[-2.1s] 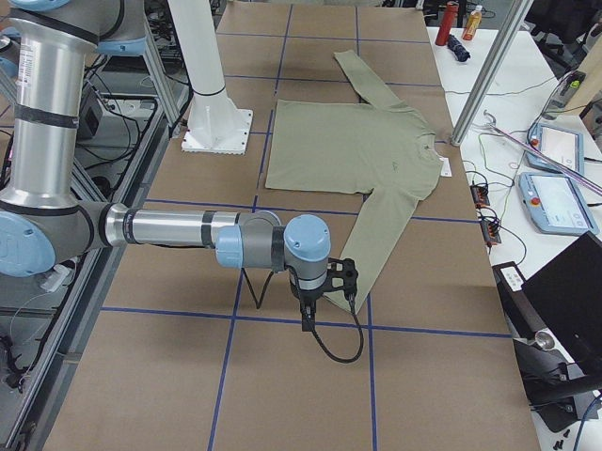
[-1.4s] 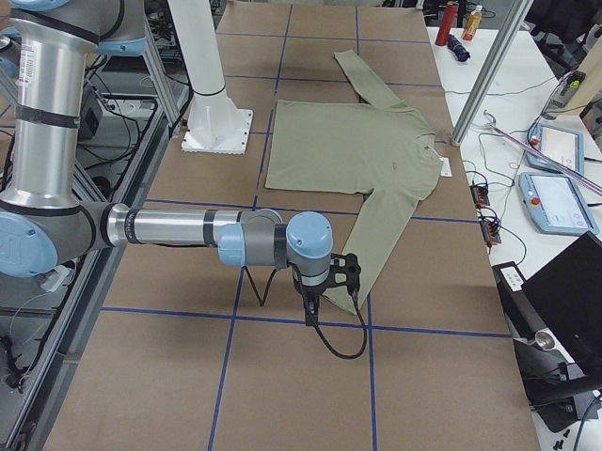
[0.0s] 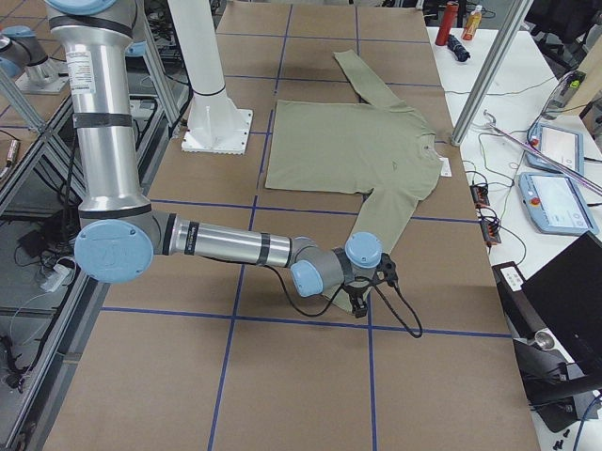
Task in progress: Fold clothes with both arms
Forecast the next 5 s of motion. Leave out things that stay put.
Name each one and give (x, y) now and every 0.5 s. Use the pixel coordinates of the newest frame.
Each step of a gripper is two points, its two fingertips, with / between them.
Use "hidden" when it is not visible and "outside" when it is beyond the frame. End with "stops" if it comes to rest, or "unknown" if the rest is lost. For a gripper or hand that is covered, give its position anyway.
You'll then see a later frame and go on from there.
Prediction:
olive green long-sleeved shirt: (363, 158) (363, 158) (363, 158) (363, 158) (363, 158) (363, 158) (363, 157) (363, 157) (362, 152) (360, 149) (358, 146)
robot's right gripper: (346, 283)/(355, 311) (339, 283)/(348, 309) (336, 288)/(344, 315) (334, 287)/(343, 314) (333, 291)/(341, 316) (335, 293)/(341, 311) (342, 294)/(342, 295) (361, 266)/(362, 267) (391, 202)/(391, 202) (399, 141)/(399, 141) (392, 101)/(392, 101)

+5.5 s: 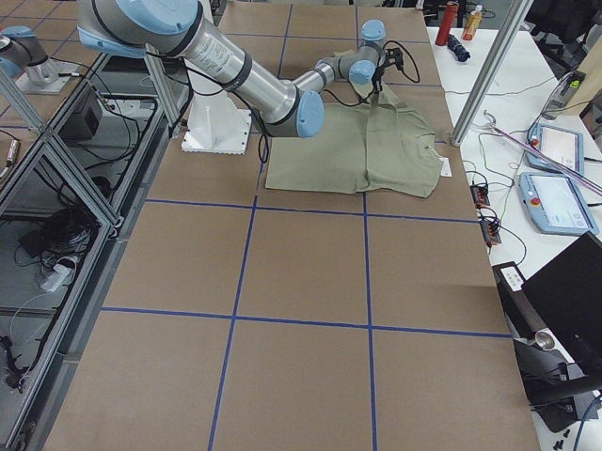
robot's left gripper: outside/(350, 7) outside/(350, 7) outside/(350, 7) (355, 3)/(351, 11) (348, 31)/(348, 38) (342, 45)/(345, 51) (341, 48)/(345, 56) stops
robot's right gripper: (377, 92)/(377, 93) (372, 87)/(372, 87) (362, 79)/(365, 89) (362, 83)/(364, 99) (370, 111)/(372, 126) (376, 154)/(381, 171) (372, 177)/(378, 196) stops

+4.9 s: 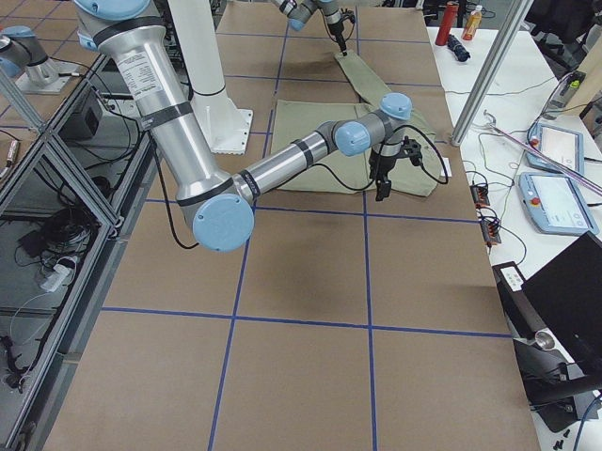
robot's left gripper: (342, 53)/(344, 58) (344, 56)/(344, 56) (344, 54)/(344, 55) (352, 55)/(352, 55) (374, 63)/(374, 63) (387, 87)/(387, 87) (371, 126)/(372, 126) (361, 142)/(362, 143) (351, 155)/(356, 157) (355, 144)/(364, 148) (352, 118)/(357, 125)
robot's right gripper: (372, 179)/(378, 200) (372, 179)/(378, 200) (372, 181)/(379, 202) (362, 196)/(368, 218) (349, 217)/(355, 241) (346, 222)/(352, 246) (345, 223)/(350, 247) (344, 223)/(350, 247) (345, 220)/(350, 244) (344, 213)/(349, 237) (339, 193)/(341, 216)

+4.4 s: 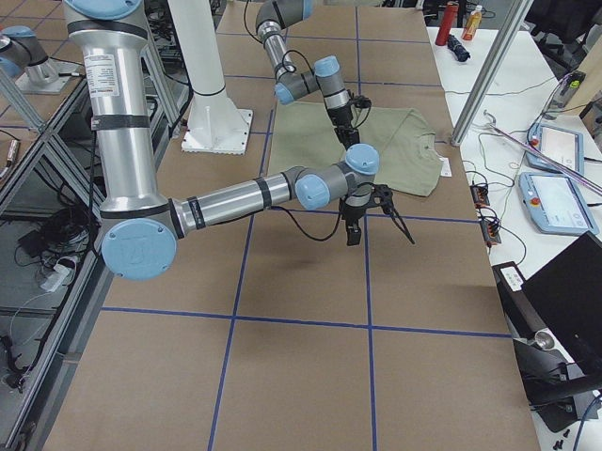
robot's left gripper: (354, 147)/(362, 151) (354, 127)/(360, 132) (341, 92)/(343, 99) (332, 74)/(332, 81) (331, 72)/(331, 79) (331, 72)/(331, 78) (331, 72)/(331, 79) (331, 73)/(331, 80) (310, 84)/(311, 92) (285, 95)/(288, 104) (280, 97)/(282, 107)
robot's right gripper: (344, 215)/(349, 239) (342, 197)/(344, 221) (317, 184)/(317, 205) (288, 179)/(287, 198) (276, 178)/(274, 196) (273, 180)/(273, 196) (272, 185)/(271, 189) (270, 186)/(270, 186) (270, 177)/(270, 178) stops

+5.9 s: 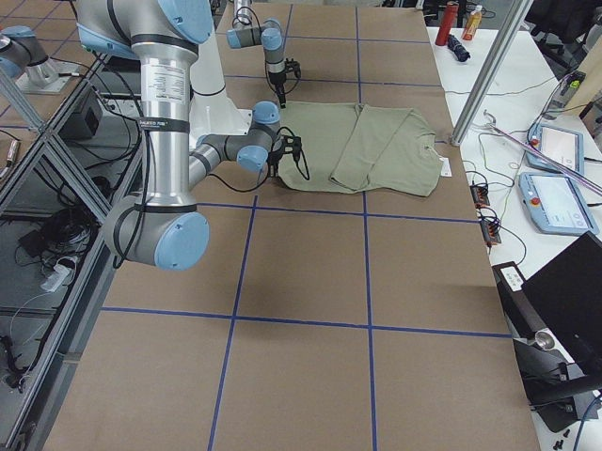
olive green long-sleeved shirt: (357, 148) (357, 148) (357, 148) (343, 146) (327, 143) (310, 141) (317, 142) (330, 144) (336, 141) stops
robot's left gripper: (281, 100)/(283, 109) (281, 103)/(283, 108) (281, 103)/(281, 103) (280, 99)/(280, 100) (272, 90)/(272, 90) (240, 74)/(240, 74) (251, 70)/(251, 70) (299, 63)/(299, 64) (329, 74)/(330, 74) (351, 88)/(351, 88) (357, 90)/(357, 90)
robot's right gripper: (276, 176)/(276, 176) (277, 175)/(277, 176) (277, 175)/(277, 176) (277, 175)/(277, 176) (262, 167)/(262, 167) (232, 155)/(232, 156) (245, 153)/(245, 154) (294, 143)/(294, 144) (350, 141)/(350, 142) (372, 158)/(372, 159) (376, 164)/(376, 165)

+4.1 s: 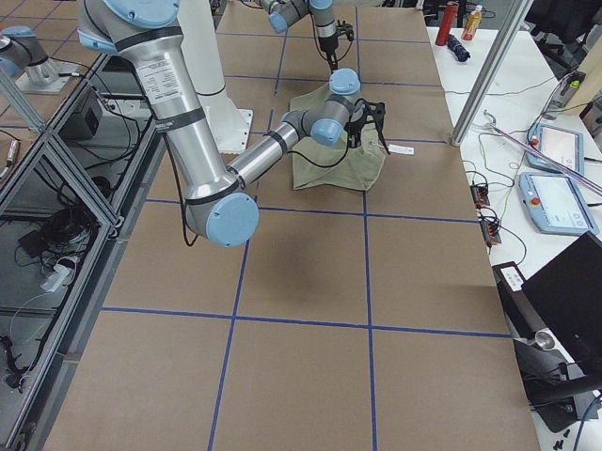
olive green long-sleeved shirt: (337, 140) (338, 141) (339, 141) (340, 142) (340, 143) (340, 144) (340, 144) (340, 144) (340, 144) (324, 150) (303, 158)
robot's left gripper: (334, 77)/(335, 78) (353, 89)/(354, 90) (357, 90)/(358, 91) (360, 92)/(360, 93) (359, 90)/(362, 95) (358, 83)/(363, 92) (356, 80)/(361, 89) stops
robot's right gripper: (358, 144)/(358, 145) (374, 161)/(374, 162) (376, 163)/(376, 164) (378, 162)/(378, 162) (376, 164)/(375, 173) (344, 165)/(342, 186) (315, 170)/(314, 190) (311, 176)/(310, 191) (308, 184)/(308, 184) (290, 186)/(290, 187) (243, 184)/(243, 185)

